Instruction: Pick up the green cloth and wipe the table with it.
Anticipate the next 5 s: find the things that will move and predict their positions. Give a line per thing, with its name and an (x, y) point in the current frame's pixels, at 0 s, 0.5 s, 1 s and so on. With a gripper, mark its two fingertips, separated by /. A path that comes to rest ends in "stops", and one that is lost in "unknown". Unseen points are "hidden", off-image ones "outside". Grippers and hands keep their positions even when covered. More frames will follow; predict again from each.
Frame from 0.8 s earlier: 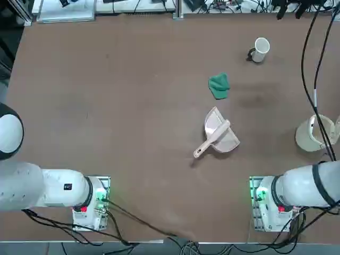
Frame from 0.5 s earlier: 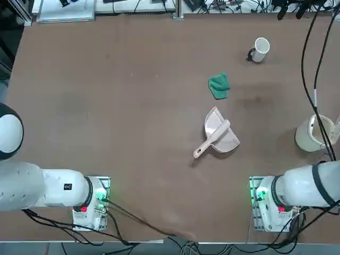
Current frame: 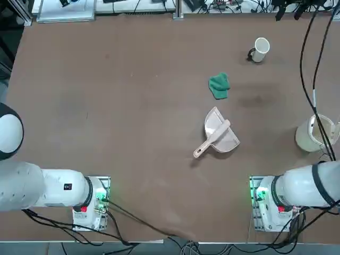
green cloth: (219, 86) (219, 86) (219, 86) (219, 86) (219, 86) (219, 87) (232, 88) (249, 89) (269, 90) (275, 98) (259, 101)
right gripper: (277, 21)/(296, 20) (249, 35)/(265, 36) (236, 52)/(251, 52) (223, 68)/(237, 68) (214, 81)/(226, 80) (216, 82)/(222, 81) (230, 81)/(235, 81) (248, 79)/(252, 79) (269, 79)/(271, 79) (274, 90)/(277, 90) (255, 94)/(258, 94)

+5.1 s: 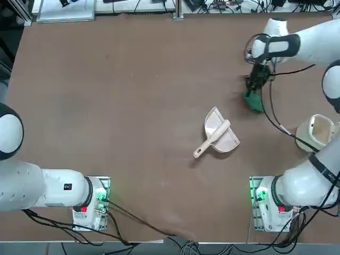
green cloth: (254, 101) (233, 93) (248, 98) (277, 103) (268, 103) (245, 98) (231, 88) (219, 80) (217, 81) (215, 82) (215, 82)
right gripper: (248, 94)/(251, 94) (229, 85)/(233, 85) (251, 89)/(254, 89) (279, 92)/(283, 92) (266, 92)/(269, 92) (241, 87)/(244, 87) (228, 78)/(231, 78) (220, 68)/(225, 68) (230, 55)/(239, 55) (239, 43)/(253, 43) (253, 32)/(270, 32)

